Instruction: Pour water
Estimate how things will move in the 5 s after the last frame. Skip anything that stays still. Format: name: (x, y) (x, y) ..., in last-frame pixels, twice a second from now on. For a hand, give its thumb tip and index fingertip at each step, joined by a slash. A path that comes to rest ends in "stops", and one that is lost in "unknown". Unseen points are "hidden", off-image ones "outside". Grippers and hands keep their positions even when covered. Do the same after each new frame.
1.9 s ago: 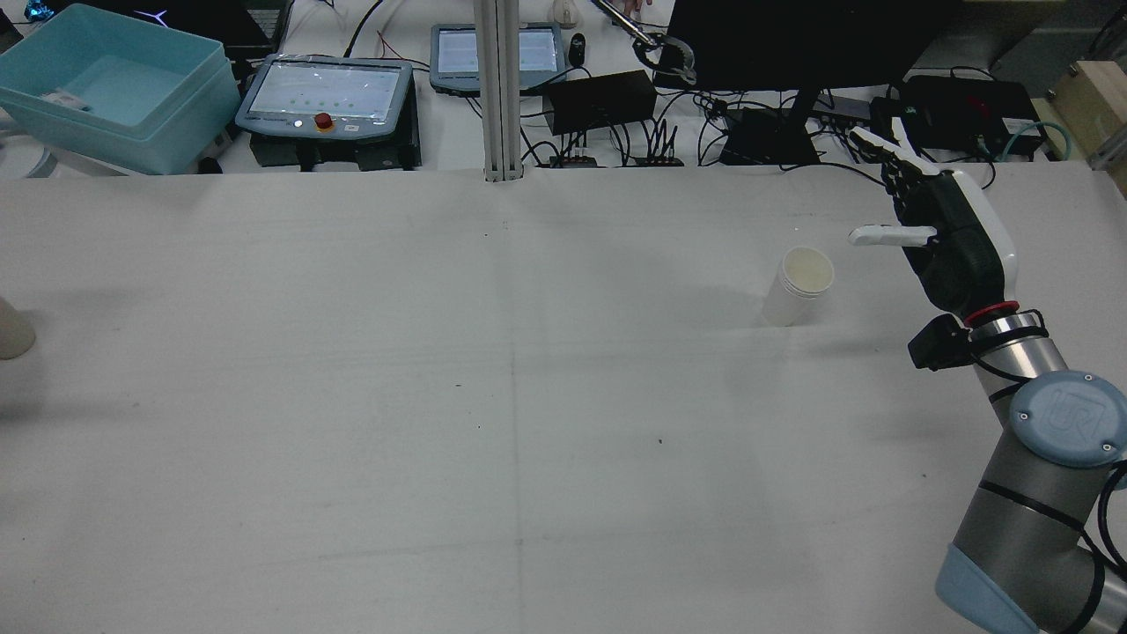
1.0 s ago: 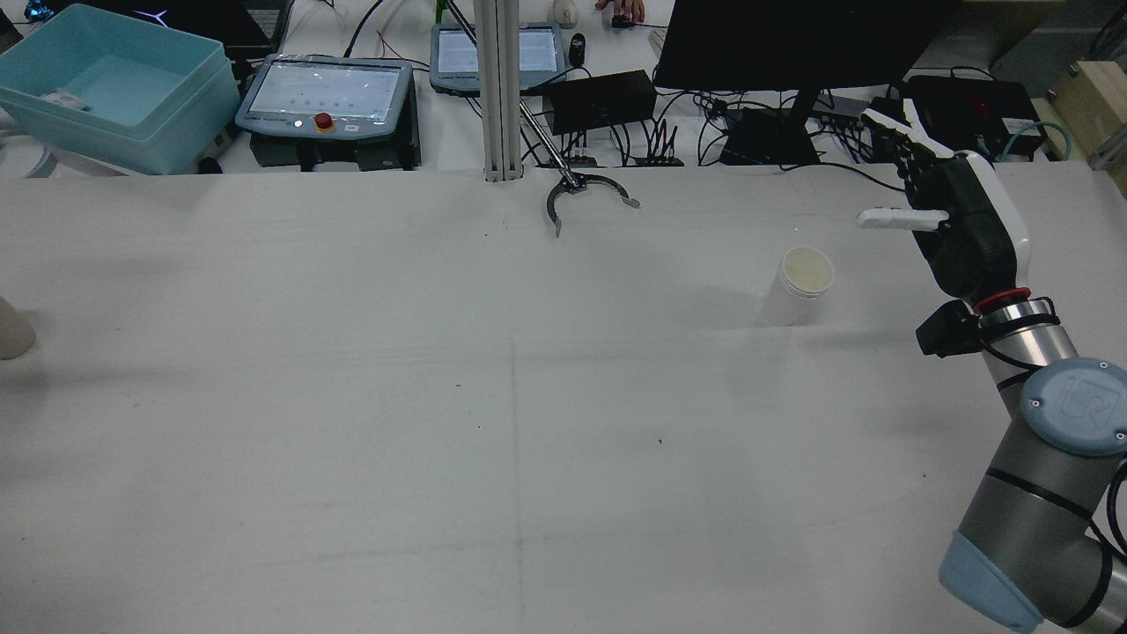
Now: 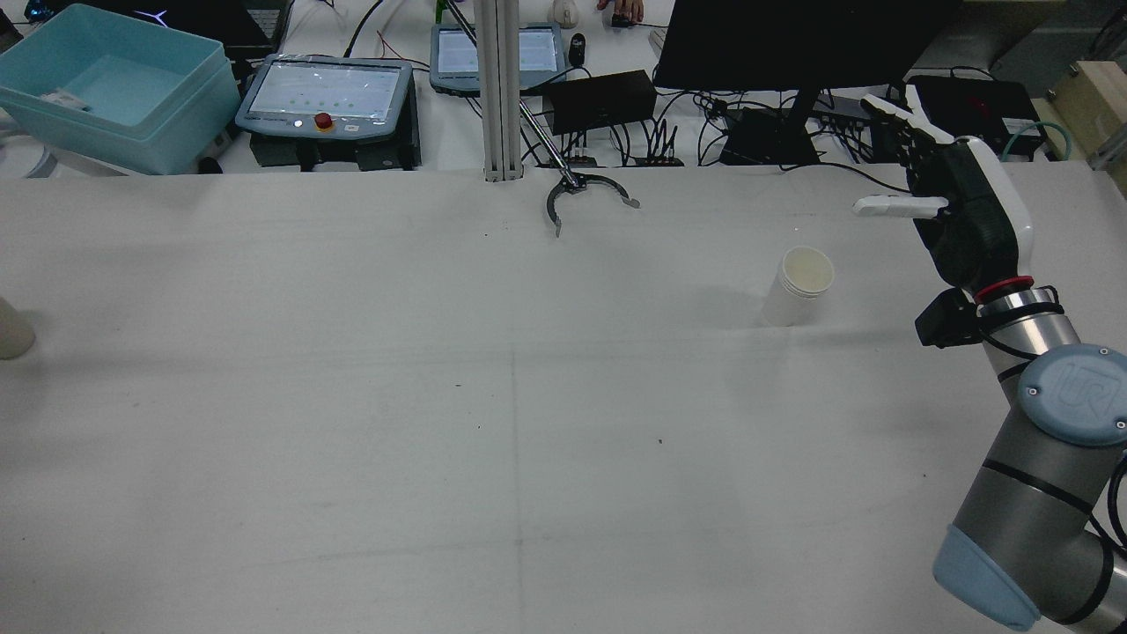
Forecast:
right robot hand: (858, 206)/(863, 97) (887, 183)/(896, 74) (922, 156)/(938, 44) (981, 117)/(1012, 9) (996, 110)/(1024, 0) (978, 118)/(996, 0) (962, 121)/(972, 0) (959, 116)/(973, 0) (960, 109)/(979, 0) stops

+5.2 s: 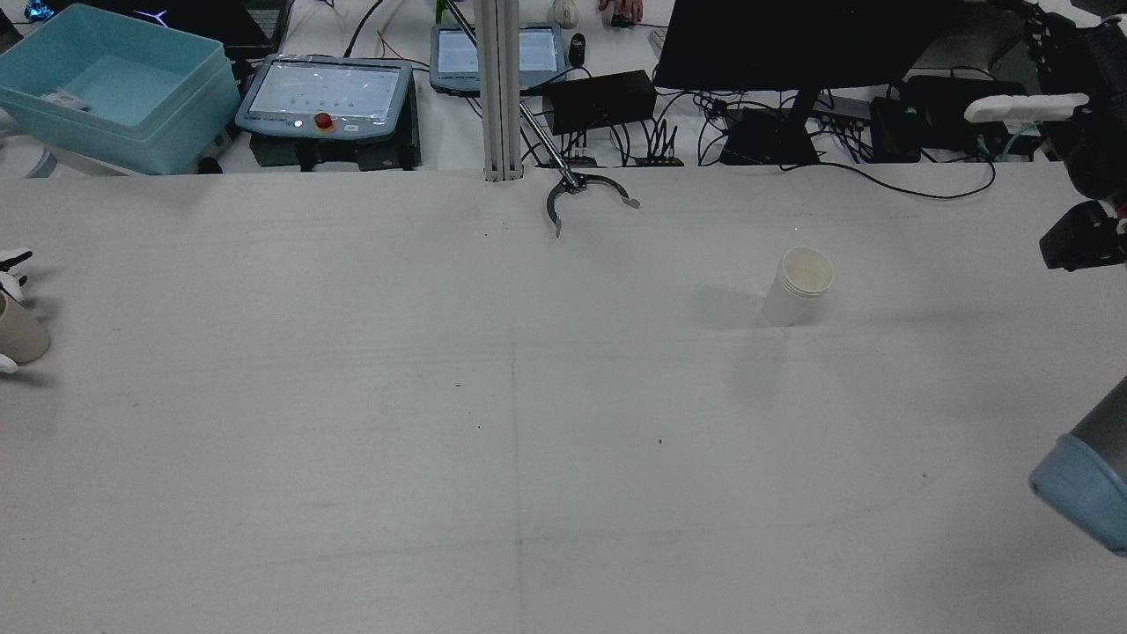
left robot hand: (14, 366)/(28, 254) (22, 344)/(29, 262) (12, 329)/(20, 253) (0, 326)/(12, 248) outside outside outside outside outside outside outside
right robot hand: (967, 111)/(986, 0) (965, 115)/(980, 0) (957, 134)/(967, 14) (918, 198)/(935, 95) (899, 225)/(910, 133) (880, 251)/(886, 171) (844, 287)/(848, 207) (819, 298)/(823, 221) (799, 306)/(805, 230) (790, 309)/(796, 233) (780, 315)/(786, 240)

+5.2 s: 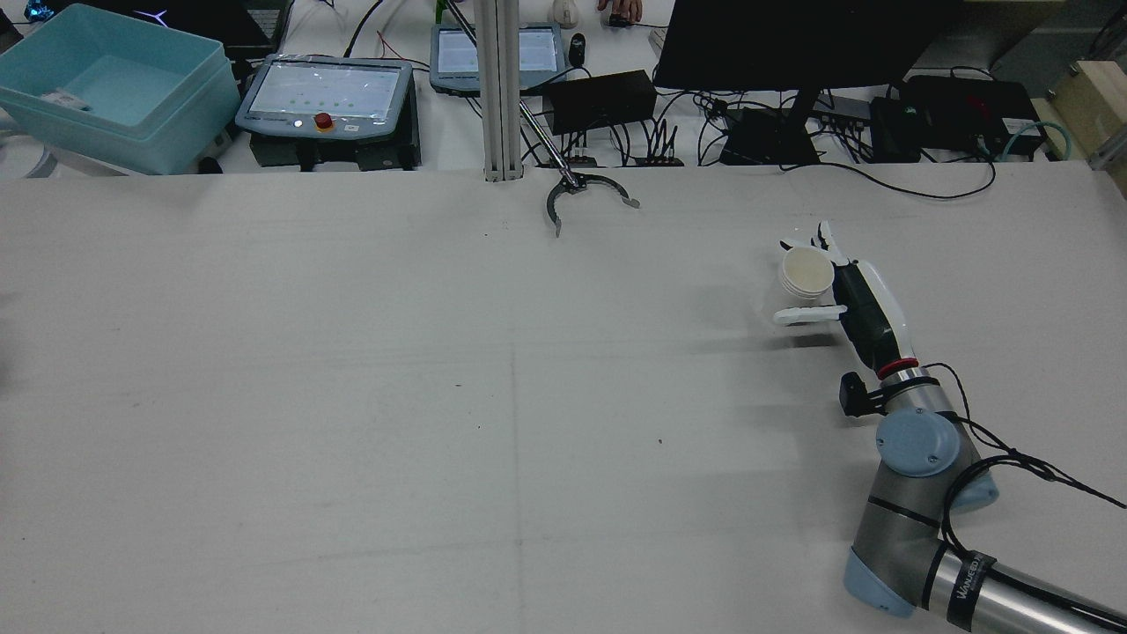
stack of white paper cups: (799, 285) (799, 285) (799, 288) (799, 291) (796, 287) (795, 267) (799, 232) (809, 181) (855, 112) (904, 81) (888, 51)
beige cup: hidden hidden hidden hidden hidden hidden (49, 260) (219, 223) (392, 236) (478, 212) (535, 215)
left robot hand: outside outside outside outside outside outside outside (240, 237)/(247, 184) (417, 259)/(422, 194) (508, 239)/(510, 168) (567, 245)/(569, 168)
right robot hand: (777, 317)/(782, 243) (775, 319)/(775, 253) (773, 319)/(778, 264) (770, 317)/(779, 269) (762, 308)/(777, 263) (763, 279)/(775, 237) (768, 237)/(778, 193) (772, 186)/(790, 134) (807, 125)/(836, 60) (853, 98)/(869, 39) (835, 72)/(848, 12)

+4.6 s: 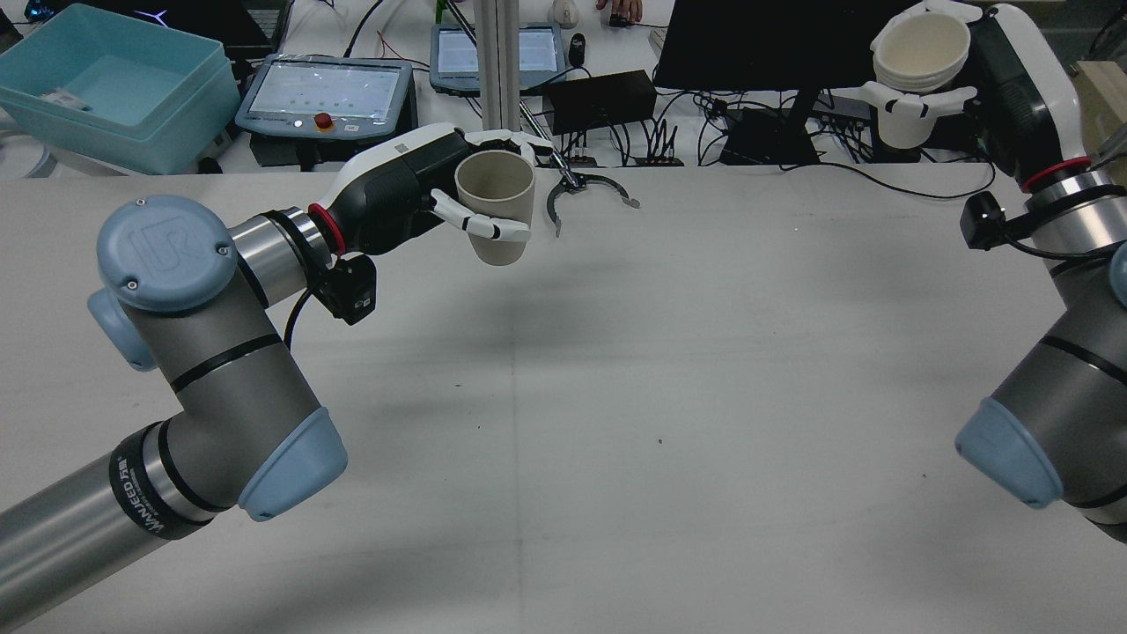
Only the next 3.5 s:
stack of white paper cups: (916, 74) (879, 43) (803, 48) (689, 174) (649, 173) (743, 90) (825, 100) (902, 120)
beige cup: (497, 204) (548, 218) (602, 265) (602, 257) (592, 240) (552, 177) (404, 166) (247, 161)
left robot hand: (528, 232)/(530, 160) (580, 249)/(582, 171) (628, 297)/(632, 218) (632, 289)/(634, 211) (625, 271)/(623, 195) (583, 207)/(588, 131) (437, 189)/(438, 122) (282, 176)/(278, 118)
right robot hand: (865, 92)/(877, 35) (825, 66)/(839, 5) (753, 99)/(765, 6) (671, 226)/(666, 107) (636, 226)/(620, 115) (710, 149)/(718, 35) (785, 139)/(800, 50) (858, 137)/(878, 76)

